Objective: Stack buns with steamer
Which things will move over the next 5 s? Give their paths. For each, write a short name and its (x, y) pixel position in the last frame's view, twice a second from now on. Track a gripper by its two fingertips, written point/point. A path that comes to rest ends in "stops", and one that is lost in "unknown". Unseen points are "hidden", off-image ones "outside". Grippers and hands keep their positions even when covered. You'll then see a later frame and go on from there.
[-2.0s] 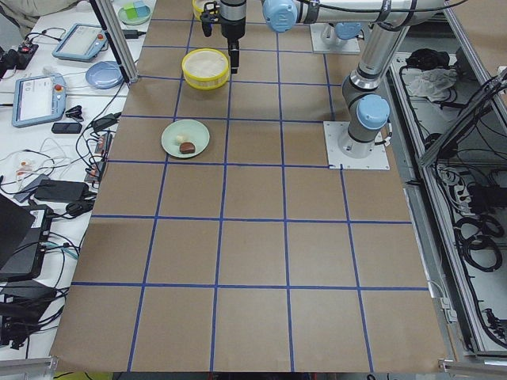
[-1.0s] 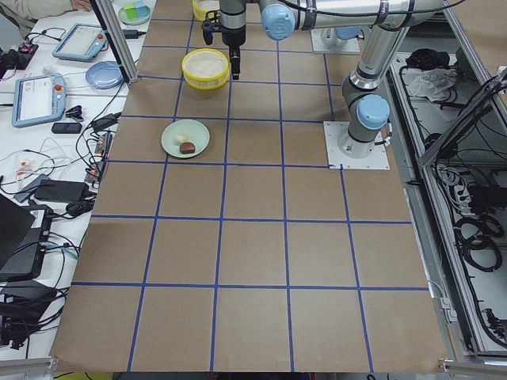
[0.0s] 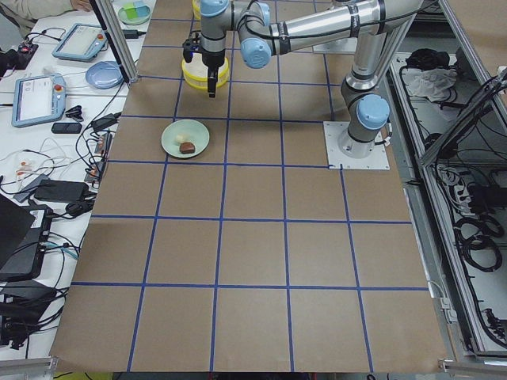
white bun: (181, 138) (181, 138) (181, 138) (181, 138) (181, 138) (180, 121) (179, 100) (183, 83) (196, 77) (209, 72) hidden
robot's left gripper: (214, 97)/(215, 80) (196, 120)/(200, 104) (184, 134)/(190, 119) (183, 143)/(188, 129) (184, 140)/(186, 137) (178, 133)/(179, 131) (176, 112)/(177, 111) (188, 79)/(188, 78) (205, 66)/(205, 64) (212, 70)/(211, 67) (212, 72)/(208, 59)

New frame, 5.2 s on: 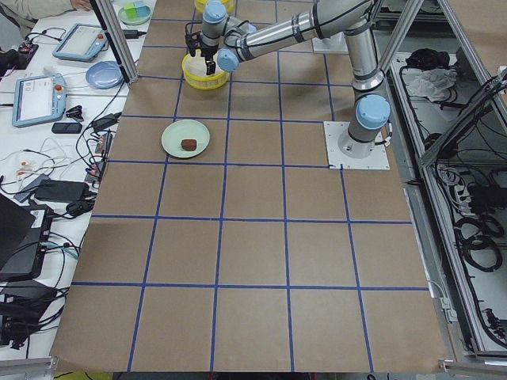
brown bun: (189, 145) (189, 145) (189, 145) (189, 145) (189, 145) (189, 145) (183, 137) (178, 127) (178, 110) (178, 95) (178, 85)
yellow steamer tier: (214, 2) (207, 11) (201, 20) (204, 37) (206, 49) (205, 52) (205, 54) (205, 56) (206, 59) stops
robot's left gripper: (208, 75)/(203, 59) (196, 101)/(195, 86) (192, 129)/(192, 114) (196, 146)/(196, 130) (198, 154)/(197, 139) (197, 150)/(196, 146) (191, 146)/(190, 143) (185, 132)/(185, 130) (183, 116)/(183, 114) (185, 101)/(184, 99) (185, 93)/(184, 91)
robot's right gripper: outside outside (204, 6)/(204, 5) (209, 27)/(210, 26) (211, 35)/(211, 34) (210, 39)/(210, 38) (210, 41)/(210, 40) (211, 42)/(211, 41) (211, 44)/(211, 42) stops

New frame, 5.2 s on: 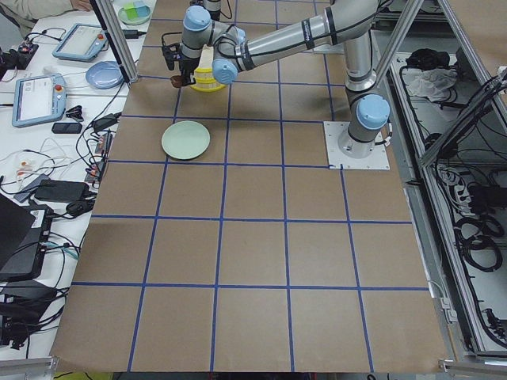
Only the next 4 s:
brown bun: (178, 81) (189, 69) (200, 58) (206, 55) (205, 61) stops
robot's left gripper: (185, 86)/(184, 84) (192, 66)/(190, 64) (205, 55)/(204, 53) (211, 58)/(208, 54) (208, 66)/(200, 50) (199, 77)/(193, 60) (195, 97)/(192, 81) (206, 100)/(202, 84) (216, 94)/(214, 78)
robot's right gripper: (209, 47)/(211, 42) (212, 30)/(215, 19) (236, 3)/outside outside outside outside outside stops

